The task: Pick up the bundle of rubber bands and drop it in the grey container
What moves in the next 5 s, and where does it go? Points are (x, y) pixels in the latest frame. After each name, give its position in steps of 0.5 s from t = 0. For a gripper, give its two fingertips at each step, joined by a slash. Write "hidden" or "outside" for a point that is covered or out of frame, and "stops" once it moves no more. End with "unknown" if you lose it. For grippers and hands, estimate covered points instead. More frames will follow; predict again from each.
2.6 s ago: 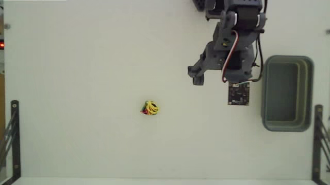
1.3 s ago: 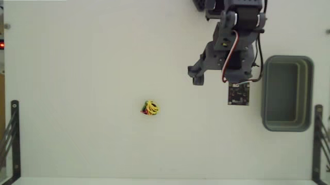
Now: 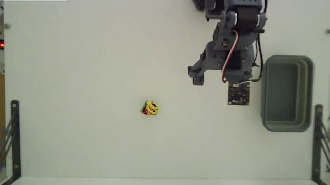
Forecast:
gripper: (224, 79)/(222, 37) (224, 79)/(222, 37) (224, 79)/(222, 37) (224, 79)/(222, 37) (224, 79)/(222, 37) (222, 79)/(221, 37) (215, 79)/(218, 37) (209, 78)/(215, 36) (202, 76)/(211, 36) (195, 74)/(208, 35) (188, 71)/(205, 34)

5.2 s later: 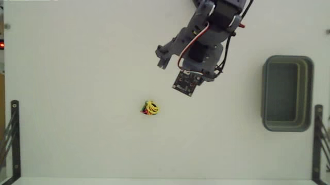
gripper: (186, 70)/(204, 33) (182, 68)/(202, 32) (182, 68)/(201, 32) (177, 76)/(198, 39) (167, 93)/(188, 56) (159, 108)/(180, 70) (156, 114)/(177, 76) (154, 118)/(175, 80) (151, 123)/(172, 85) stops

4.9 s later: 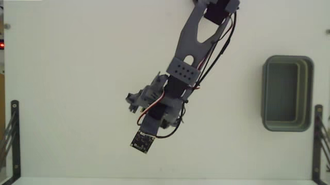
gripper: (150, 125)/(171, 87) (150, 124)/(171, 87) (150, 123)/(170, 87) (150, 122)/(170, 87) (150, 122)/(170, 87) (150, 122)/(170, 87) (150, 122)/(170, 88) (150, 122)/(169, 90) (150, 123)/(168, 92) (150, 123)/(167, 93) (150, 123)/(166, 95)

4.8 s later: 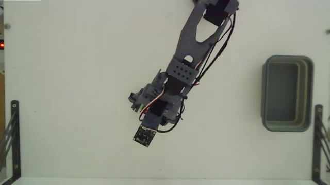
gripper: (150, 123)/(166, 94) (150, 123)/(165, 96) (150, 123)/(164, 98) (150, 123)/(163, 99) (150, 124)/(162, 101) (150, 124)/(161, 103) (150, 124)/(160, 105) (149, 124)/(159, 107) (149, 124)/(158, 108) (149, 124)/(157, 110) (149, 124)/(157, 111)

